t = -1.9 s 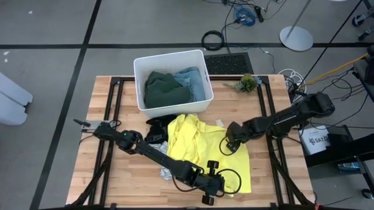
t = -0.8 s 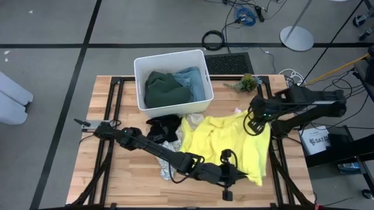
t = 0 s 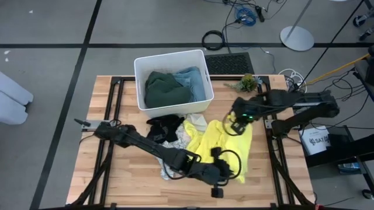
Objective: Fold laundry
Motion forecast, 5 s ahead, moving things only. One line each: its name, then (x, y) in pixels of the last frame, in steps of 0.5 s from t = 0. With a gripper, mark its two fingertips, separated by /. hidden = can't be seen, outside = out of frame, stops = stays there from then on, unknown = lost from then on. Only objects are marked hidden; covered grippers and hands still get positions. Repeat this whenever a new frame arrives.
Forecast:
yellow shirt: (221, 148) (208, 146) (203, 146) (202, 145) (202, 145) (202, 145) (202, 145) (202, 145) (202, 146) (203, 145) (205, 138)
robot's left gripper: (235, 173)/(235, 173) (198, 156)/(198, 157) (183, 156)/(184, 162) (183, 155)/(185, 163) (184, 153)/(185, 161) (189, 158)/(190, 166) (203, 149)/(200, 158) (180, 127)/(179, 134) (150, 101)/(150, 106) (139, 91)/(139, 96) (142, 101)/(142, 105)
robot's right gripper: (237, 120)/(237, 120) (205, 121)/(205, 121) (198, 125)/(200, 121) (207, 124)/(210, 116) (218, 160)/(217, 149) (200, 180)/(200, 169) (200, 180)/(200, 170) (204, 177)/(205, 168) (205, 176)/(205, 175) (208, 173)/(208, 173) (215, 143)/(215, 143)

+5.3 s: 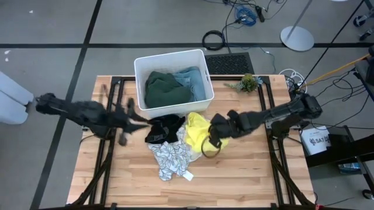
yellow shirt: (206, 134) (207, 131) (207, 132) (207, 133) (207, 134) (207, 130) (205, 120) (195, 90) (187, 76) (186, 81) (185, 87)
robot's left gripper: (152, 121)/(151, 125) (158, 136)/(157, 140) (157, 138)/(156, 142) (157, 138)/(156, 142) (157, 138)/(156, 142) (157, 138)/(156, 142) (157, 139)/(156, 143) (165, 144)/(164, 148) (167, 154)/(165, 158) stops
robot's right gripper: (217, 128)/(217, 128) (214, 122)/(214, 122) (212, 127)/(215, 122) (212, 133)/(217, 123) (217, 136)/(218, 135) (214, 129)/(214, 128) (218, 118)/(218, 117) (217, 89)/(217, 87) (192, 46)/(192, 45) (188, 76)/(188, 75) (187, 89)/(187, 88)

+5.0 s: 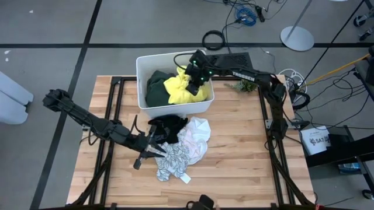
robot's left gripper: (166, 154)/(165, 158) (166, 154)/(165, 158) (166, 154)/(164, 158) (163, 137)/(163, 140) (163, 146)/(163, 149) (163, 144)/(164, 147) (176, 156)/(176, 160) (180, 161)/(179, 164) (178, 142)/(178, 145) (173, 126)/(173, 131) (175, 124)/(177, 131)
robot's right gripper: (187, 89)/(187, 88) (185, 82)/(189, 77) (193, 92)/(196, 84) (209, 137)/(208, 126) (225, 152)/(227, 142) (216, 164)/(216, 154) (217, 167)/(218, 157) (215, 168)/(215, 158) stops

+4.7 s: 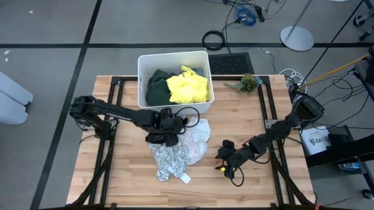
black garment: (166, 130) (166, 130) (167, 130) (170, 126) (160, 127) (144, 131) (142, 132) (142, 133) (142, 135) (144, 138) (159, 144)
leaf-patterned garment: (170, 155) (170, 155) (170, 157) (170, 156) (170, 155) (174, 152) (196, 143) (224, 126) (226, 111) stops
pale pink garment: (193, 140) (193, 140) (196, 143) (196, 143) (196, 143) (200, 142) (220, 139) (247, 132) (245, 125) stops
robot's left gripper: (176, 124)/(177, 131) (177, 125)/(179, 132) (176, 125)/(177, 127) (179, 120)/(179, 121) (159, 121)/(159, 122) (148, 123)/(148, 124) (147, 124)/(147, 125) (147, 124)/(147, 125) (147, 127)/(147, 128) (148, 128)/(148, 128) (159, 143)/(159, 144)
robot's right gripper: (215, 168)/(215, 158) (215, 168)/(215, 158) (215, 168)/(215, 158) (215, 168)/(216, 159) (197, 154)/(198, 144) (183, 148)/(184, 138) (210, 139)/(211, 138) (240, 123)/(240, 123) (239, 111)/(241, 110) (234, 114)/(241, 106) (225, 145)/(228, 136)

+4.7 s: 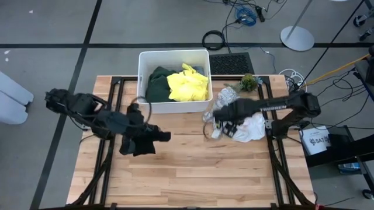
black garment: (145, 139) (169, 147) (193, 156) (199, 156) (200, 156) stops
robot's left gripper: (150, 133)/(150, 133) (177, 155)/(176, 156) (192, 151)/(191, 156) (180, 148)/(180, 156) (173, 159)/(173, 166) (169, 158)/(170, 164) (174, 158)/(175, 165) (181, 156)/(182, 163) (183, 151)/(184, 158) (184, 150)/(183, 156) (186, 150)/(184, 155)
robot's right gripper: (233, 125)/(238, 117) (219, 158)/(222, 148) (224, 158)/(226, 149) (224, 158)/(226, 149) (225, 158)/(226, 149) (224, 158)/(226, 149) stops

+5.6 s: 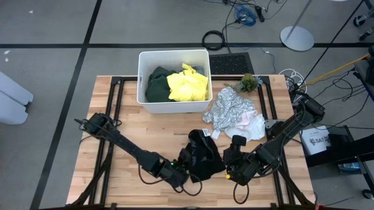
robot's left gripper: (192, 163)/(189, 168) (189, 157)/(185, 162) (196, 157)/(194, 164) (197, 160)/(194, 167) (197, 159)/(194, 166) (196, 156)/(192, 168) (187, 155)/(177, 161) (190, 154)/(180, 160) (191, 155)/(182, 161) (183, 153)/(180, 156) (164, 161)/(164, 162)

